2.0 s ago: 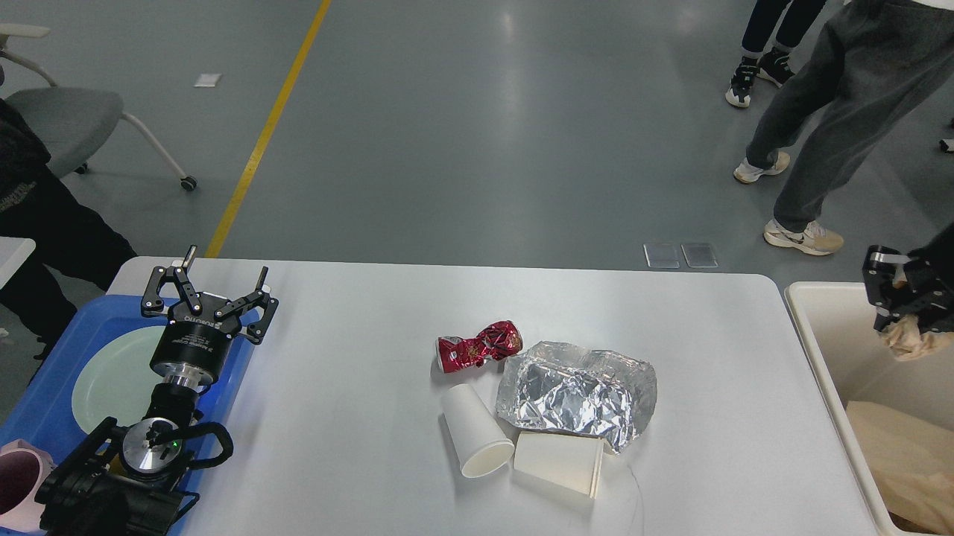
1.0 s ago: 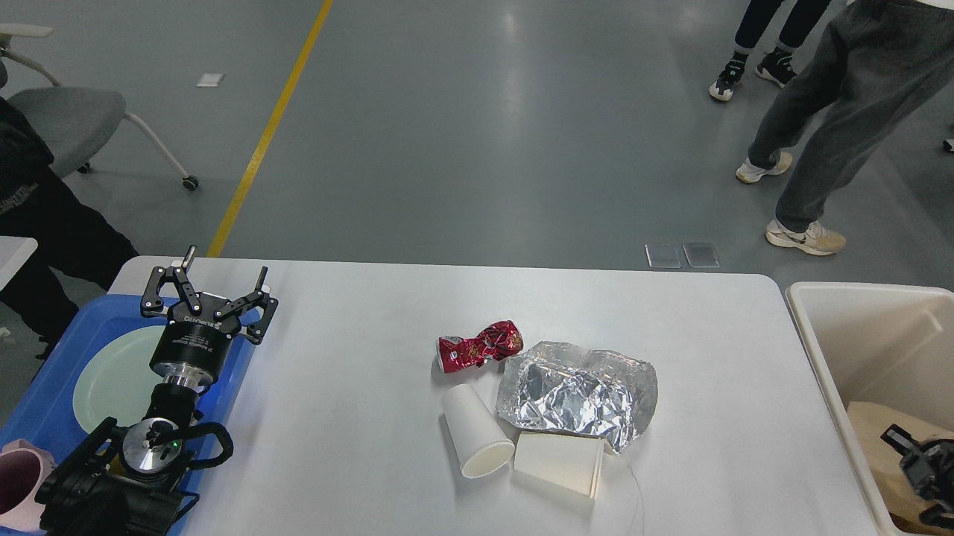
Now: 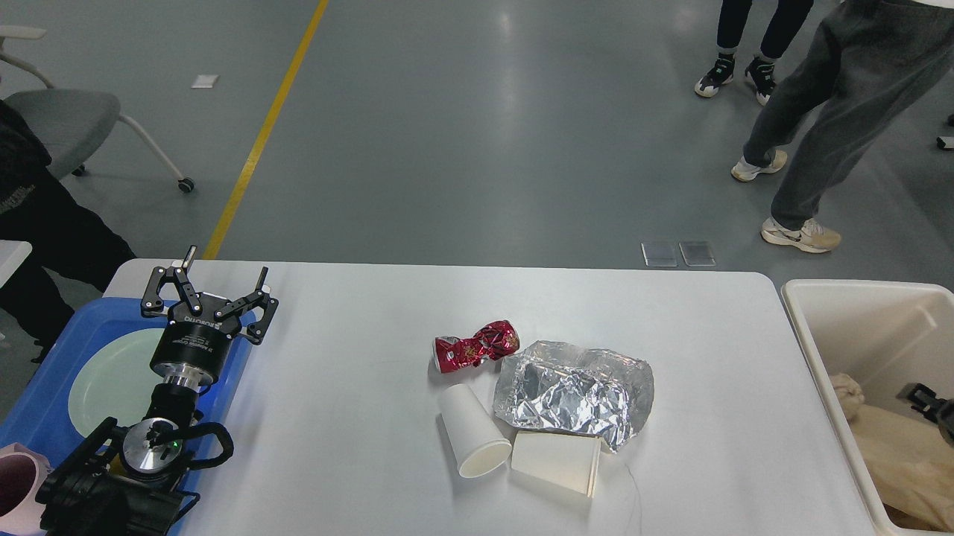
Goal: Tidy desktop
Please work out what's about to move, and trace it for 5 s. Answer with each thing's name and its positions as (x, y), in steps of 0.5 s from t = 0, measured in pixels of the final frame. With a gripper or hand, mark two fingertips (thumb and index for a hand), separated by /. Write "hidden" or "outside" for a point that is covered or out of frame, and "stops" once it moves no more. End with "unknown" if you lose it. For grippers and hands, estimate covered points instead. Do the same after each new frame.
aluminium foil tray: (575, 393) (575, 393) (575, 393) (575, 393) (575, 393) (575, 393) (577, 394) (590, 393) (608, 364) (638, 315) (690, 306)
white paper cup: (558, 463) (558, 463) (558, 463) (558, 463) (558, 463) (558, 463) (558, 464) (555, 475) (541, 514) hidden hidden
robot's right gripper: (921, 414)/outside (835, 330)/(918, 342) (711, 308)/(804, 311) (690, 327)/(771, 342) (627, 389)/(689, 407) (608, 399)/(655, 417) (640, 421)/(640, 421) (647, 422)/(647, 422) (673, 385)/(673, 385) (726, 328)/(726, 328) (790, 324)/(790, 324)

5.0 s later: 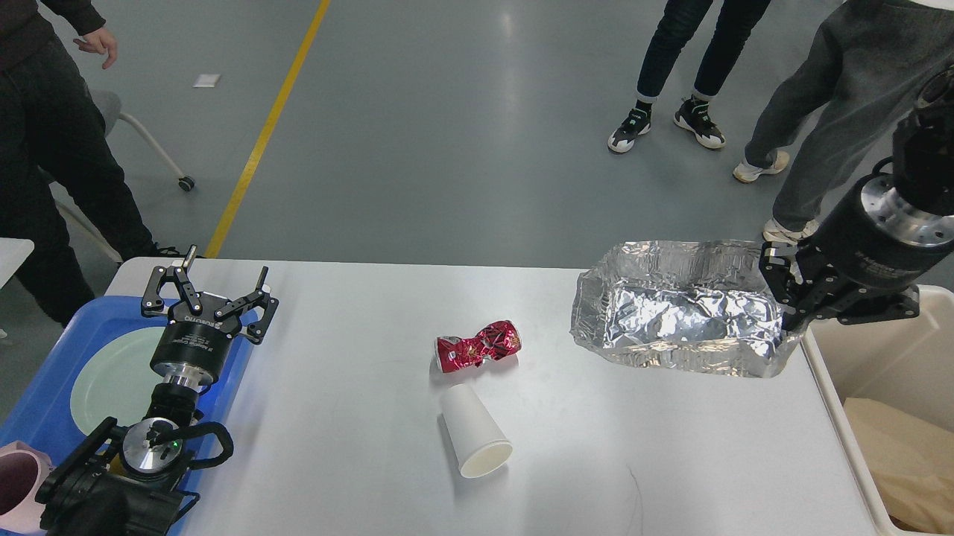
aluminium foil tray: (687, 307) (831, 285) (919, 366) (913, 406) (902, 427) (893, 431) (886, 425) (882, 421) (882, 421) (882, 421) hidden
hand (as seen) of person in dark sweater on the left: outside (89, 115)/(98, 136) outside (19, 103)/(10, 109) outside outside outside (13, 125)/(6, 136) outside outside outside
hand (as seen) of person in dark sweater on the right: (78, 43)/(106, 67) (73, 49)/(84, 61) (218, 60)/(230, 64) (236, 86)/(249, 88) (217, 112)/(231, 117) (172, 49)/(181, 55) (185, 18)/(194, 23) (166, 36)/(180, 43) (110, 108)/(132, 120) (38, 189)/(59, 200) (74, 181)/(92, 192)
robot's right gripper: (788, 325)/(788, 325) (931, 325)/(931, 325) outside outside outside outside (945, 385)/outside (831, 295)/(929, 304) (669, 301)/(763, 289) (584, 332)/(662, 329) (489, 414)/(551, 416)

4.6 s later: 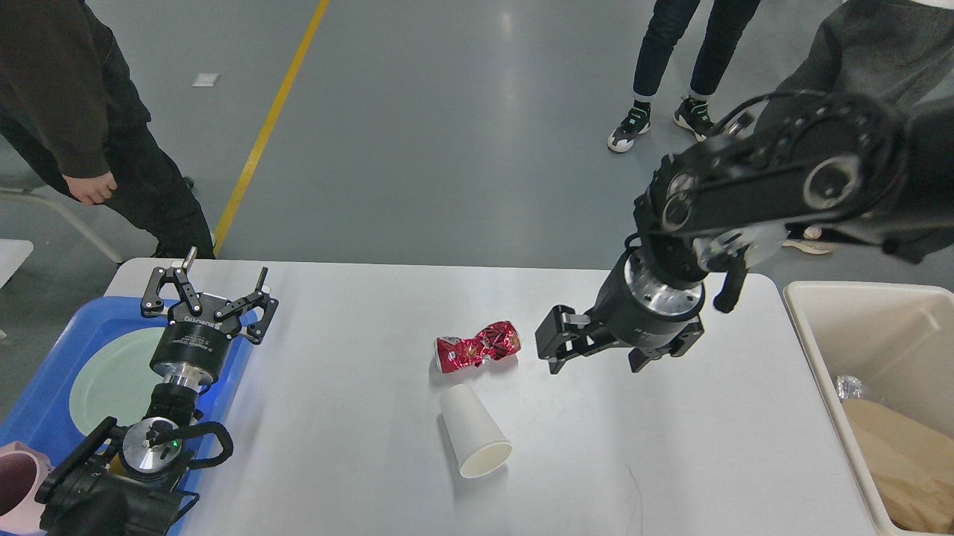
white paper cup: (475, 430) (479, 436) (483, 441) (490, 445) (512, 438) (571, 399) (709, 342) (803, 299) (894, 286) hidden hidden
hand (as seen) of person in dark sweater on the right: (72, 194)/(89, 204) (74, 177)/(93, 188) (77, 160)/(97, 172) (71, 140)/(92, 153) (37, 126)/(60, 141) (9, 158)/(31, 169) (4, 172)/(21, 177) outside (0, 159)/(4, 162) (2, 157)/(11, 161) (6, 153)/(22, 160)
robot's right gripper: (547, 377)/(619, 374) (466, 430)/(524, 428) (469, 434)/(522, 427) (465, 459)/(512, 455) (510, 465)/(510, 465) (552, 423)/(552, 423) (695, 358)/(695, 358) (774, 313)/(774, 313) (892, 283)/(892, 283) outside outside

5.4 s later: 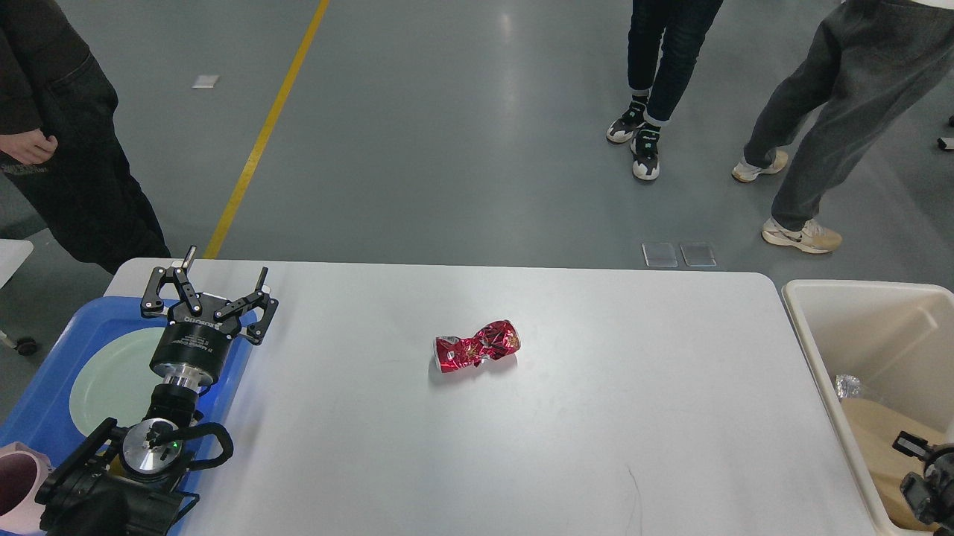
hand (as seen) of person in dark sweater on the right: (9, 156)/(30, 164) (77, 155)/(93, 164) (161, 153)/(178, 164) (108, 162)/(120, 173) (100, 135)/(118, 147) (140, 138)/(150, 147) (148, 126)/(159, 138) (116, 106)/(127, 116) (119, 71)/(132, 80) (142, 59)/(150, 68) (175, 54)/(181, 62)
hand (as seen) of person in pink and black top on the right: outside (678, 2)/(677, 12) (663, 2)/(668, 19) (592, 2)/(592, 14) (524, 6)/(531, 16) (474, 26)/(477, 47) (473, 38)/(480, 59) (412, 36)/(420, 56) (347, 33)/(356, 45) (322, 34)/(333, 47) (307, 47)/(321, 58)
robot's right gripper: (917, 443)/outside (910, 429)/outside (882, 333)/outside (751, 266)/(837, 268) (626, 282)/(705, 289) (486, 305)/(526, 352) (476, 326)/(497, 374) (487, 320)/(506, 366) (489, 354)/(489, 354) (485, 342)/(496, 361) (510, 295)/(554, 334)

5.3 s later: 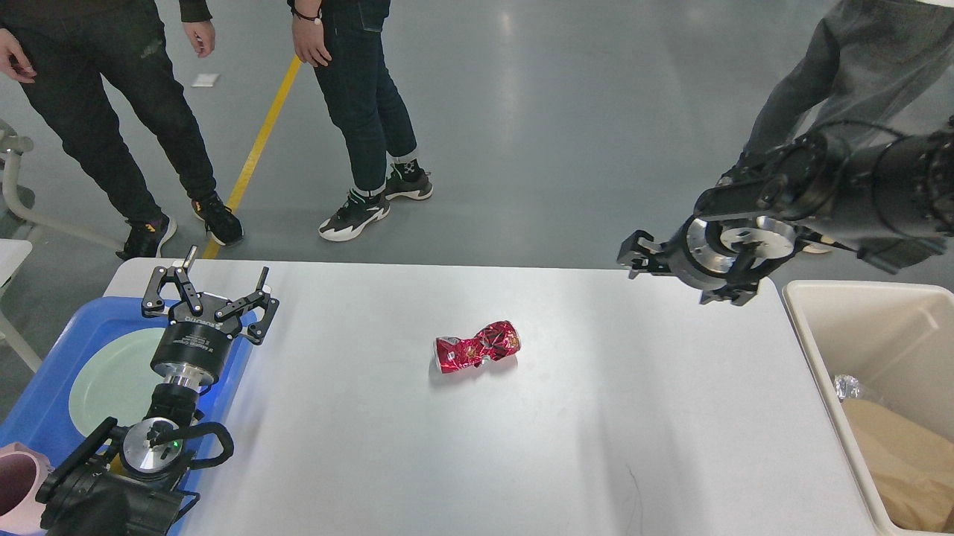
white paper cup: hidden hidden hidden hidden hidden hidden (492, 503) (501, 504) (501, 505) (487, 504) (459, 500)
hand (as seen) of person in dark sweater on the left: (33, 73)/(30, 83) (27, 119)/(23, 130) (15, 177)/(12, 187) outside outside outside outside (110, 182)/(109, 195) (109, 218)/(106, 231) (118, 213)/(116, 227) (125, 228)/(124, 245)
hand (as seen) of person in dark sweater on the right: (195, 51)/(201, 58) outside outside outside outside (140, 43)/(153, 55) (195, 74)/(205, 84) (256, 85)/(266, 98) (296, 118)/(305, 130) (308, 144)/(315, 155) (306, 154)/(314, 166)
hand (as seen) of person in pink and black top on the left: outside outside outside outside outside outside outside outside (501, 2)/(507, 12) (517, 58)/(518, 77) (518, 292)/(504, 328)
hand (as seen) of person in pink and black top on the right: (298, 55)/(313, 65) (296, 59)/(311, 70) (298, 61)/(313, 73) (315, 41)/(324, 57) (367, 13)/(372, 26) outside outside outside (538, 4)/(541, 15) (563, 17)/(566, 27) (592, 19)/(592, 29)
robot's right gripper: (645, 271)/(711, 291) (755, 307)/(853, 317) (757, 327)/(853, 341) (730, 292)/(820, 309) (673, 297)/(760, 307) (666, 278)/(756, 281) (638, 261)/(725, 270) (631, 244)/(719, 251) (618, 294)/(705, 291) (654, 292)/(744, 288) (660, 358)/(755, 353)

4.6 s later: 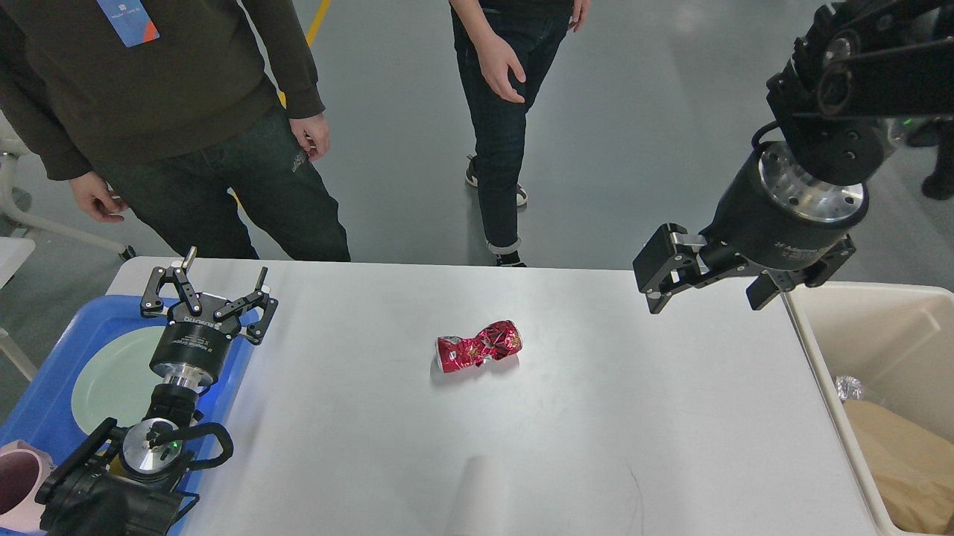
white paper cup: (483, 503) (450, 499) (527, 455) (580, 422) (589, 421) (606, 426) (631, 428) (645, 432) (643, 448) (647, 450) (659, 409)
crushed red can: (479, 347) (479, 347) (479, 347) (479, 347) (479, 347) (565, 391) stops
hand (as seen) of person in dark sweater on the left: (121, 207)/(121, 220) (127, 237)/(125, 254) (146, 251)/(141, 265) (169, 225)/(171, 239) (190, 187)/(189, 196) (191, 205)/(186, 218) (189, 205)/(180, 220) (189, 211)/(181, 227) (194, 216)/(187, 231) (190, 213)/(182, 228) (170, 201)/(164, 217)
hand (as seen) of person in dark sweater on the right: (309, 149)/(316, 161) (306, 156)/(313, 168) (332, 159)/(338, 170) (359, 250)/(369, 263) (356, 295)/(364, 307) (450, 339)/(492, 364) (403, 305)/(461, 361) (414, 305)/(455, 357) (413, 306)/(455, 357) (394, 292)/(430, 337) (309, 223)/(331, 264)
hand (as seen) of person in pink and black top on the left: (523, 79)/(522, 101) (516, 373)/(497, 414) (557, 391)/(555, 435) (603, 317)/(601, 353) (501, 305)/(456, 325) (576, 343)/(560, 376) (579, 159)/(580, 179) (562, 137)/(550, 141) (581, 110)/(569, 114) (675, 97)/(661, 103) (674, 79)/(659, 85)
hand (as seen) of person in pink and black top on the right: (572, 22)/(575, 31) (599, 18)/(599, 28) (611, 12)/(612, 21) (614, 32)/(616, 43) (611, 25)/(613, 34) (600, 14)/(600, 23) outside outside outside outside outside
robot's right gripper: (655, 312)/(747, 307) (660, 364)/(756, 360) (644, 360)/(737, 357) (645, 363)/(737, 361) (622, 378)/(702, 381) (578, 407)/(643, 412) (575, 410)/(635, 413) (608, 429)/(667, 424) (614, 455)/(668, 448) (640, 468)/(640, 468) (646, 412)/(646, 412)

